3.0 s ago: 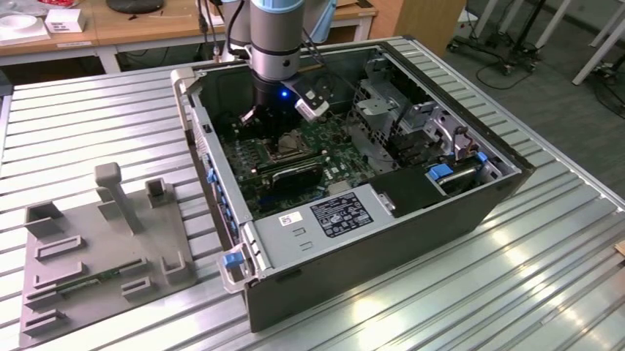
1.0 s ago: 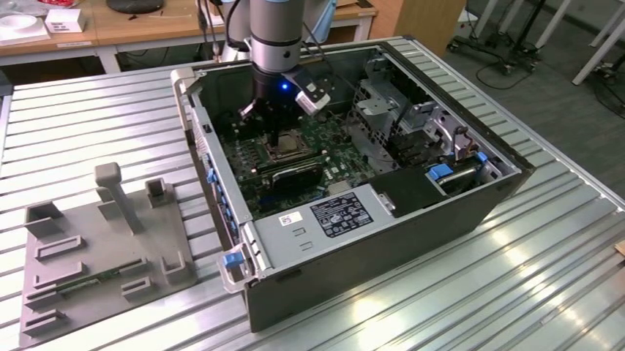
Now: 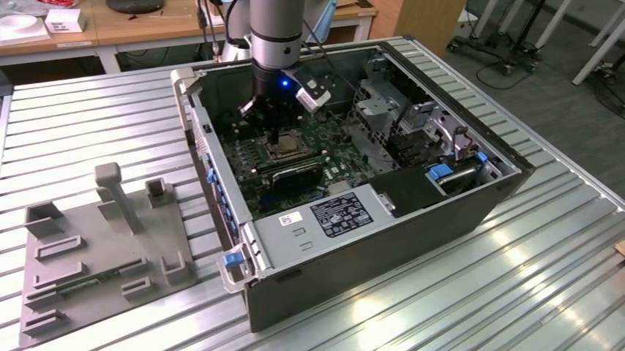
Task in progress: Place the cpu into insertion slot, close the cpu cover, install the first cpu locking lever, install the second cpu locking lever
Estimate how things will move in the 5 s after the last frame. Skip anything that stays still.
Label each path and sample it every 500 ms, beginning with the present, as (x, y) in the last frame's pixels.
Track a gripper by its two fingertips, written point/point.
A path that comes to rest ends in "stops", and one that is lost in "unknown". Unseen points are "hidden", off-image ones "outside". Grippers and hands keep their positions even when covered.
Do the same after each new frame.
gripper: (275, 143)/(274, 143) (276, 143)/(276, 143) (280, 142)/(280, 142) (284, 140)/(284, 141) (286, 140)/(285, 140) (286, 140)/(286, 140) (286, 140)/(286, 140) (285, 140)/(284, 140) (285, 140)/(284, 140) (285, 137)/(285, 137) (285, 133)/(285, 133)

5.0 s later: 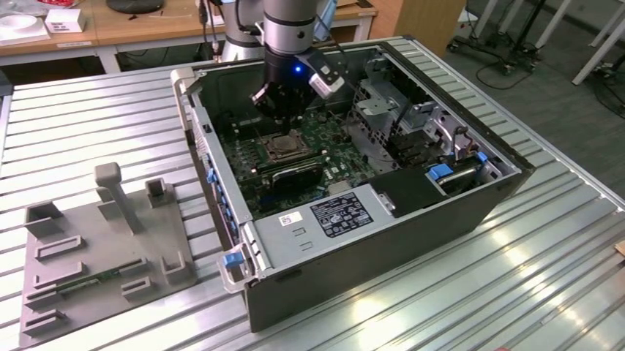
gripper: (285, 133)/(285, 133) (285, 131)/(285, 131) (285, 130)/(285, 130) (283, 126)/(282, 127) (282, 125)/(282, 125) (281, 125)/(281, 125) (276, 127)/(276, 127) (270, 128)/(269, 128) (263, 130)/(263, 130) stops

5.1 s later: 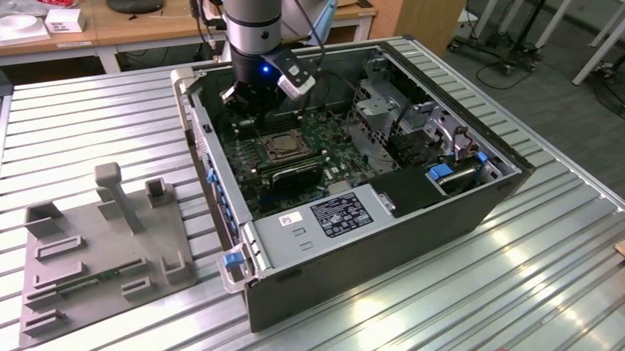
gripper: (261, 128)/(261, 128) (261, 128)/(261, 128) (260, 128)/(260, 128) (256, 129)/(256, 129) (253, 130)/(252, 130) (250, 130)/(250, 130) (249, 128)/(249, 128) (248, 127)/(248, 127) stops

